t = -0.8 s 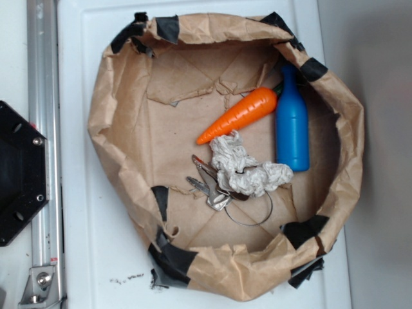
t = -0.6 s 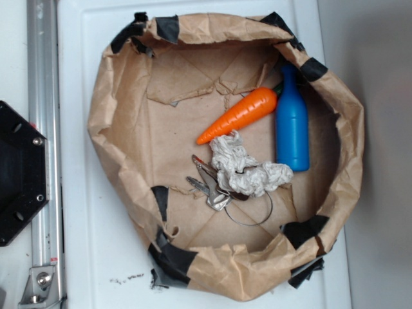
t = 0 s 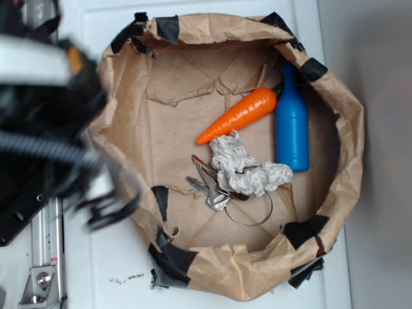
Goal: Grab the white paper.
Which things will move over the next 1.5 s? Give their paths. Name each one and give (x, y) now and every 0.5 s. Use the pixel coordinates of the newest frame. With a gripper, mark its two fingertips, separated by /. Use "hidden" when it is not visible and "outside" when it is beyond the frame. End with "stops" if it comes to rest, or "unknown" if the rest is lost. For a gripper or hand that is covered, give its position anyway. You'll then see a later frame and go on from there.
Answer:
robot's right gripper: (64, 92)/(89, 177) (191, 81)/(228, 146) (241, 142)/(258, 203) (263, 161)/(270, 201)

